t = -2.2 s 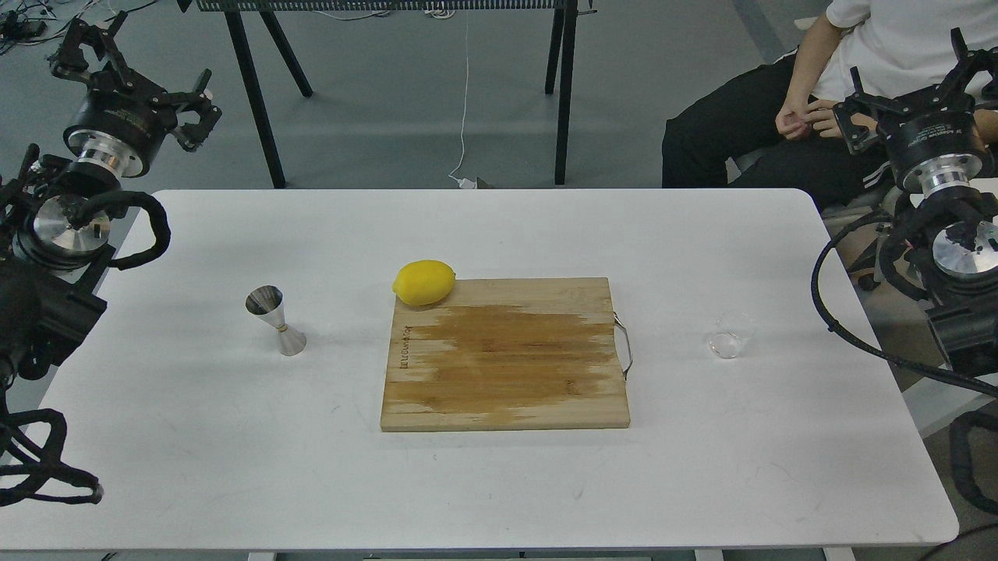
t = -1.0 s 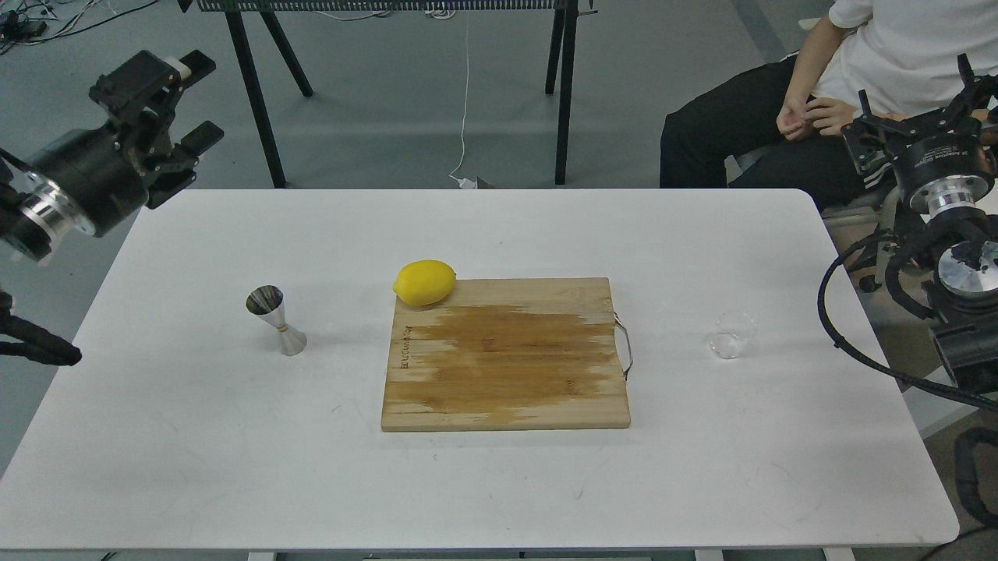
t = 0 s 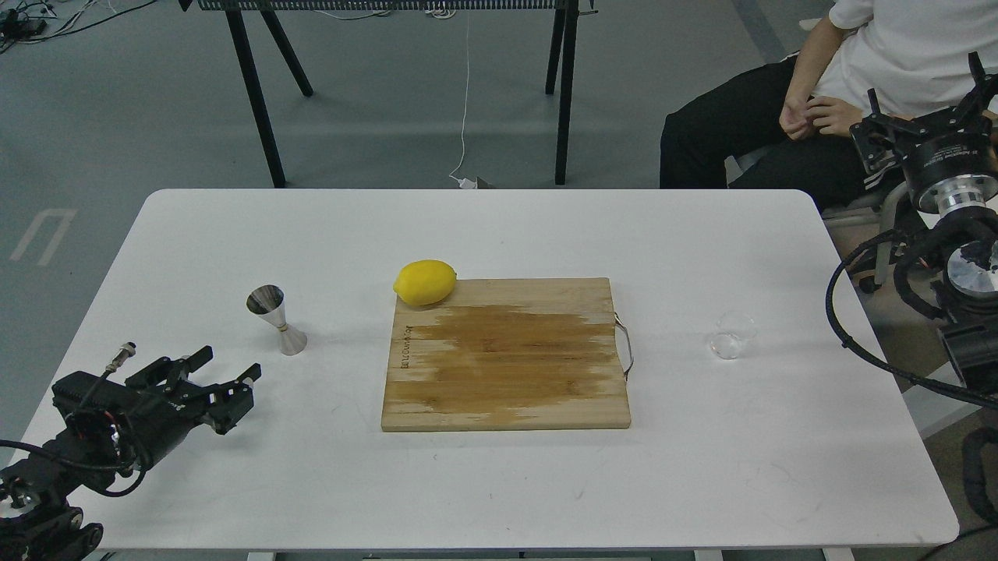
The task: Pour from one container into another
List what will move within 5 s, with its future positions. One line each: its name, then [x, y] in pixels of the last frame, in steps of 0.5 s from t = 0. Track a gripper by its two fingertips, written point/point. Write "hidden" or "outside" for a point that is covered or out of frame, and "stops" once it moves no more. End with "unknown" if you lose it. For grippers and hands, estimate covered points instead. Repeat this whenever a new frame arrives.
steel double-cone jigger: [276, 321] [276, 321] [276, 321] [282, 319] [331, 281] [459, 264] [536, 327] [529, 333] [518, 337] [510, 340] [508, 340]
robot's left gripper: [259, 370]/[215, 352] [284, 331]/[239, 314] [299, 318]/[267, 307] [297, 322]/[292, 320] [317, 274]/[314, 273] [487, 271]/[485, 268] [544, 335]/[542, 329] [543, 350]/[537, 337] [533, 358]/[523, 337] [534, 365]/[518, 331] [491, 373]/[473, 337]
robot's right gripper: [973, 56]/[879, 87] [996, 41]/[899, 74] outside/[902, 64] outside/[901, 64] outside/[908, 64] outside/[947, 73] outside/[949, 82] stops

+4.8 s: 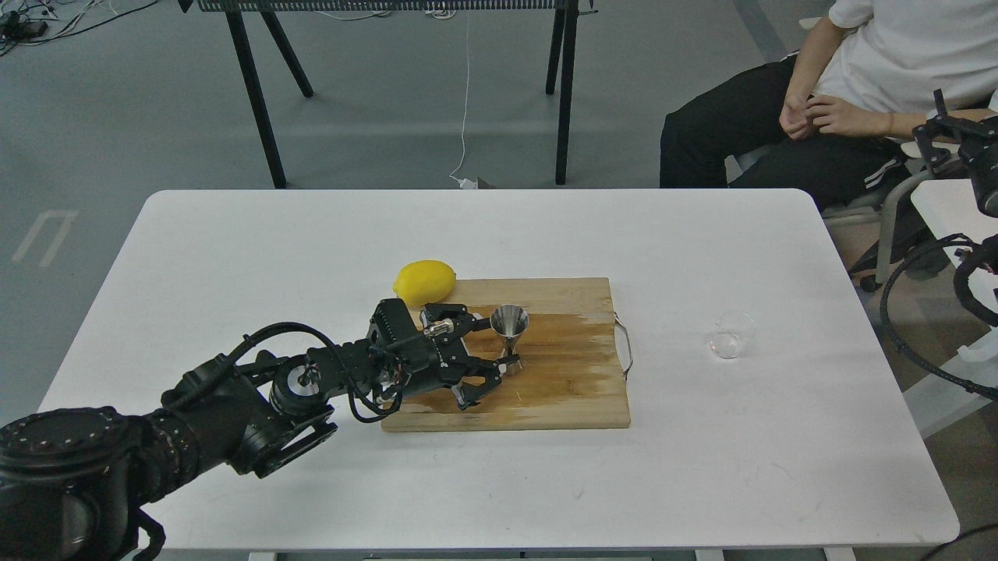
small clear glass cup: [728, 335] [728, 335] [728, 335] [728, 335] [728, 335] [728, 335] [728, 335] [728, 335] [729, 335] [733, 330] [720, 308]
robot's left gripper: [515, 362]/[498, 326] [460, 378]/[441, 341] [376, 187]/[346, 182] outside/[140, 61] [87, 4]/[174, 59] [90, 8]/[177, 62] [92, 16]/[178, 68] [93, 22]/[179, 74] [89, 28]/[175, 80] stops
robot's right gripper: outside/[947, 87] outside/[943, 88] outside/[957, 112] outside/[984, 162] [989, 231]/[899, 251] [875, 318]/[805, 332] [790, 327]/[730, 345] [765, 338]/[708, 350] [748, 329]/[700, 338] [742, 323]/[709, 330] [721, 296]/[701, 301]

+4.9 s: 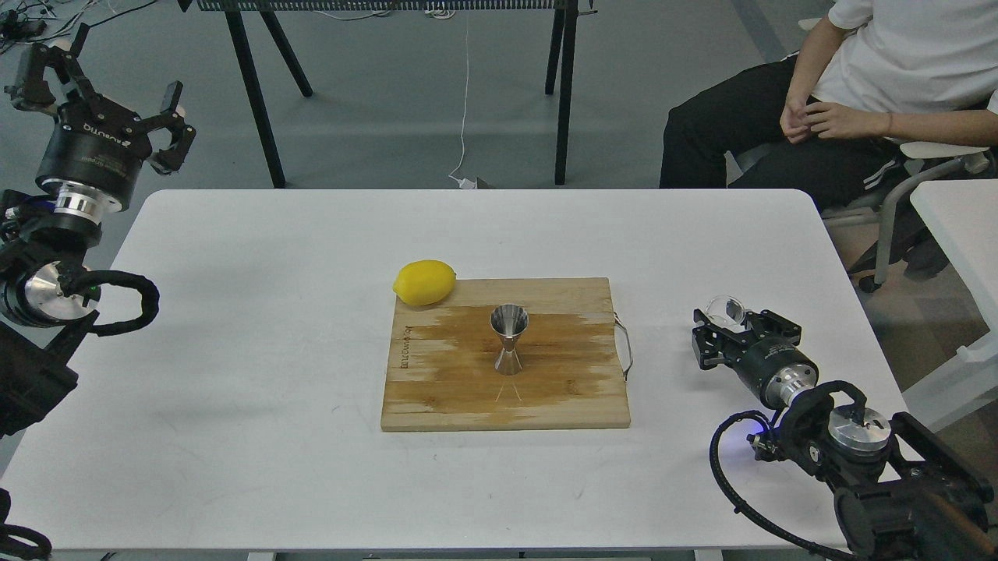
small clear glass cup: [724, 315] [685, 245] [570, 246] [551, 262] [531, 278] [513, 282] [513, 282] [511, 282] [512, 277] stops
robot's left gripper: [85, 31]/[170, 83] [70, 27]/[157, 80] [66, 27]/[153, 80] [65, 28]/[152, 81] [59, 37]/[146, 89] [60, 38]/[147, 90] [57, 37]/[144, 89] [57, 37]/[144, 89] [58, 41]/[145, 93] [52, 40]/[140, 92] [46, 43]/[134, 94]
robot's right gripper: [724, 302]/[704, 306] [675, 228]/[657, 236] [567, 227]/[555, 243] [544, 240]/[538, 258] [524, 251]/[523, 268] [506, 253]/[508, 268] [503, 256]/[506, 270] [503, 256]/[508, 269] [497, 262]/[503, 274] stops

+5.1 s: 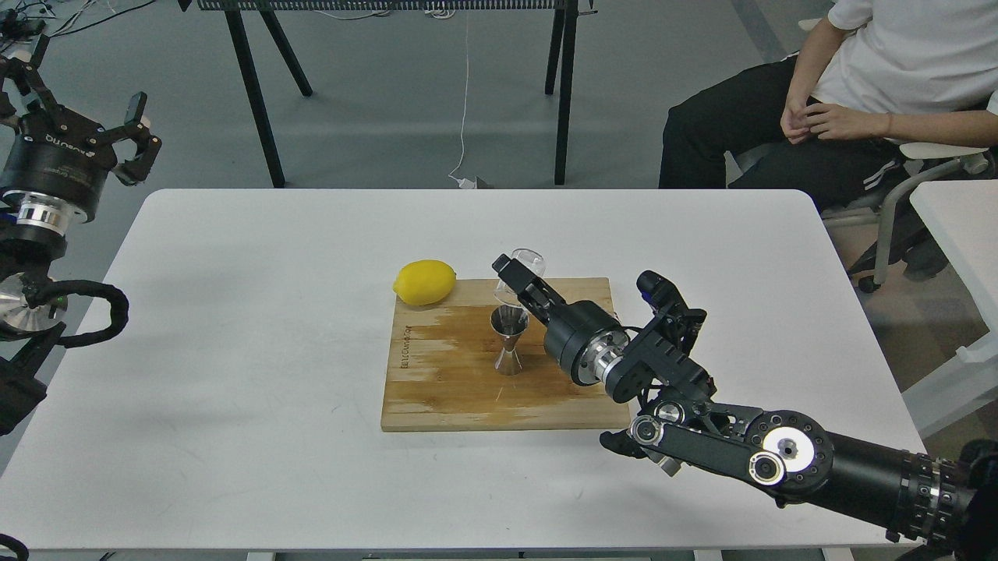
small clear glass cup: [518, 276] [519, 271] [575, 277] [655, 294] [735, 311] [738, 331] [733, 339] [737, 341] [739, 348] stops
robot's left gripper: [46, 43]/[134, 94] [44, 43]/[132, 94] [35, 40]/[125, 92] [44, 46]/[133, 96] [64, 53]/[150, 101] stops
robot's right gripper: [500, 264]/[508, 273] [498, 262]/[507, 270] [543, 249]/[550, 261] [670, 233]/[661, 250] [742, 289]/[725, 298] [732, 327]/[713, 334] [741, 320]/[707, 333] [752, 322]/[708, 338] [747, 324]/[709, 338] [759, 328]/[710, 346] [766, 284]/[707, 308]

